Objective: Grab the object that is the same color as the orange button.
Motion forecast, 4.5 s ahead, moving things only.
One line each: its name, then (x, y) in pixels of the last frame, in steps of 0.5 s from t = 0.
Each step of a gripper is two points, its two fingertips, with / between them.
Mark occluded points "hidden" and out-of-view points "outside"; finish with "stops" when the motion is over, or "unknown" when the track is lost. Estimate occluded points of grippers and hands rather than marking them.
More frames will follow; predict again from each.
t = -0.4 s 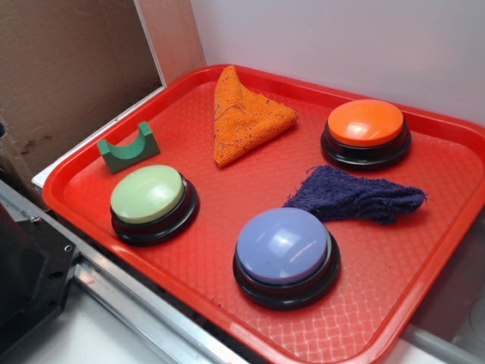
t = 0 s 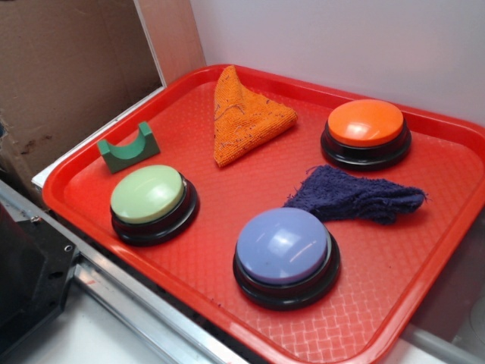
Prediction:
orange folded cloth: (248, 118) (248, 118) (248, 118) (248, 118) (248, 118) (248, 118) (248, 118) (242, 113) (234, 104) (227, 96)
robot's right gripper: outside outside outside outside (87, 4)/outside (158, 25)/(208, 19) (190, 72)/(240, 69) (218, 128)/(266, 129) (228, 128)/(256, 130) (203, 75)/(220, 79)

